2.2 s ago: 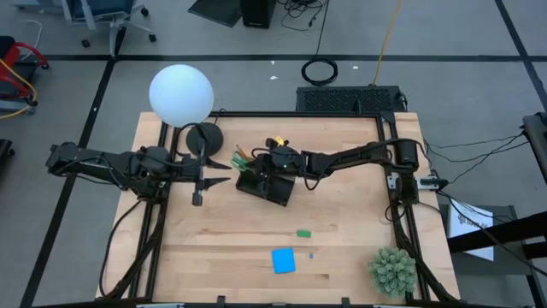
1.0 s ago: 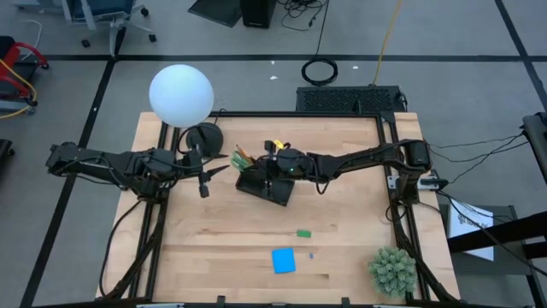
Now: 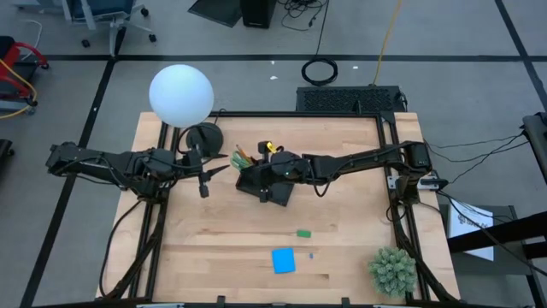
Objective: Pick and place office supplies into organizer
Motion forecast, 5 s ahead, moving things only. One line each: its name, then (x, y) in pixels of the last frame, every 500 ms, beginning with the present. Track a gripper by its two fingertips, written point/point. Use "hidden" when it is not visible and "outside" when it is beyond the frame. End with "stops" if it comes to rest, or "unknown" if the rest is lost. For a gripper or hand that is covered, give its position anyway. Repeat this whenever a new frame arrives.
robot's right gripper: (242, 168)/(242, 168) (249, 171)/(249, 167) (250, 177)/(251, 163) (250, 175)/(251, 165) (252, 171)/(252, 169) (250, 170)/(250, 169) (248, 171)/(248, 170) (245, 175)/(245, 174) (246, 178)/(246, 177) (248, 175)/(248, 174) (255, 172)/(255, 171)

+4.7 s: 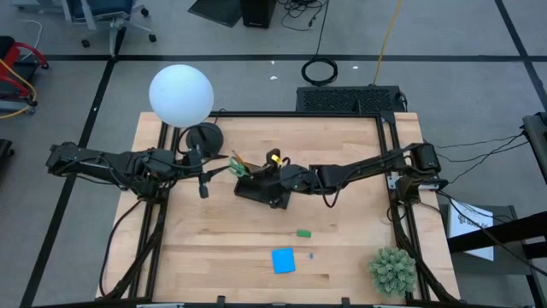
black pen: hidden hidden (268, 154) (264, 154) (261, 155) (260, 156) (260, 155) (260, 155) (256, 166) stops
robot's right gripper: (252, 174)/(252, 173) (256, 170)/(256, 169) (259, 167)/(258, 166) (256, 169)/(255, 169) (255, 167)/(254, 167) (256, 167)/(255, 167) (256, 167)/(255, 168) (257, 167)/(255, 168) (258, 167)/(253, 168) (254, 158)/(251, 157) (262, 139)/(264, 132)

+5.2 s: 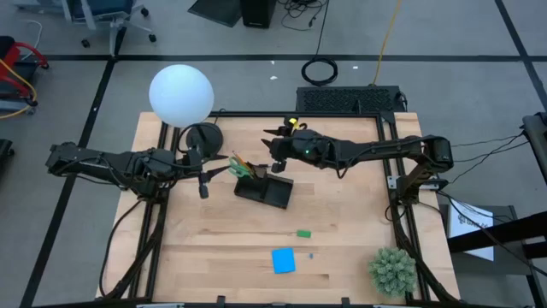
black desk organizer: (263, 187) (263, 187) (263, 187) (263, 187) (263, 187) (263, 187) (262, 191) (262, 195) stops
green-handled scissors: (241, 170) (241, 170) (241, 170) (241, 170) (241, 170) (241, 170) (239, 178) (238, 183) stops
yellow pencil: (244, 166) (244, 166) (244, 166) (244, 166) (244, 166) (244, 166) (242, 173) (241, 178) (241, 181) stops
robot's left gripper: (228, 158)/(229, 166) (228, 156)/(230, 165) (226, 147)/(229, 156) stops
robot's right gripper: (262, 137)/(264, 130) (263, 130)/(266, 122) (257, 134)/(259, 127) (257, 145)/(258, 138) (255, 149)/(256, 143) (251, 136)/(252, 130) (247, 151)/(248, 145) (253, 157)/(254, 151) (253, 162)/(253, 156) (255, 166)/(255, 160) (263, 166)/(263, 160)

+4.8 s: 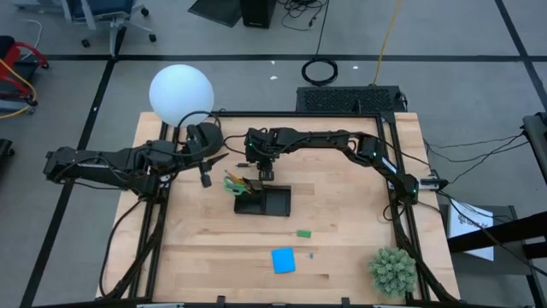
black pen: (255, 166) (255, 166) (255, 166) (255, 166) (254, 158) (254, 145) (242, 140) (238, 135) (253, 144) (251, 166) (249, 175)
robot's left gripper: (226, 145)/(228, 153) (226, 145)/(229, 153) (226, 145)/(229, 153) (226, 145)/(229, 153) (226, 144)/(229, 153) (226, 144)/(228, 152) (221, 140)/(224, 148) (212, 138)/(215, 146) stops
robot's right gripper: (258, 165)/(258, 159) (266, 167)/(265, 161) (268, 165)/(268, 163) (268, 163)/(268, 162) (267, 154)/(267, 153) (263, 145)/(263, 145) (252, 142)/(253, 142) (245, 139)/(245, 139) (256, 149)/(256, 149) (253, 168)/(253, 167) (249, 181)/(249, 180)

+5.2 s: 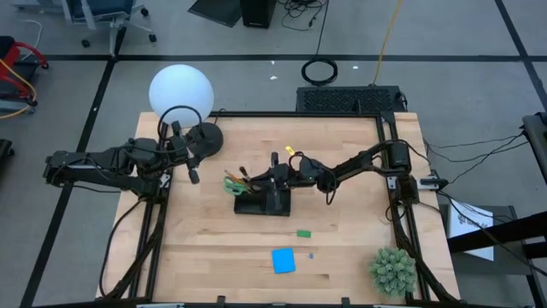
robot's left gripper: (213, 140)/(216, 148) (213, 139)/(216, 147) (213, 139)/(216, 147) (213, 139)/(216, 148) (213, 142)/(216, 150) (215, 147)/(217, 156) (216, 175)/(214, 185) (214, 179)/(212, 188) (214, 175)/(212, 184) (215, 171)/(213, 181) (215, 171)/(214, 181)
robot's right gripper: (249, 180)/(249, 180) (247, 181)/(247, 181) (247, 185)/(247, 178) (247, 185)/(247, 174) (251, 184)/(251, 174) (257, 183)/(256, 172) (258, 207)/(257, 196) (272, 211)/(272, 200) (279, 208)/(279, 198) (278, 224)/(277, 214) (281, 245)/(279, 235)

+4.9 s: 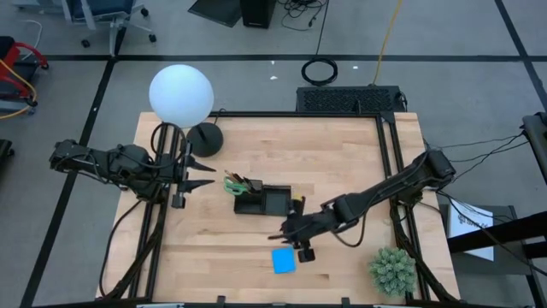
blue sticky note pad: (284, 260) (284, 260) (284, 260) (284, 260) (284, 260) (282, 261) (281, 262) (280, 264) (279, 266) (276, 261) (273, 252)
robot's right gripper: (282, 242)/(280, 232) (286, 254)/(284, 245) (285, 262)/(282, 253) (285, 273)/(280, 256) (287, 275)/(280, 252) (289, 272)/(283, 250) (288, 272)/(282, 251) (287, 270)/(283, 255) (283, 258)/(282, 256) (282, 256)/(282, 256) (274, 245)/(274, 245)

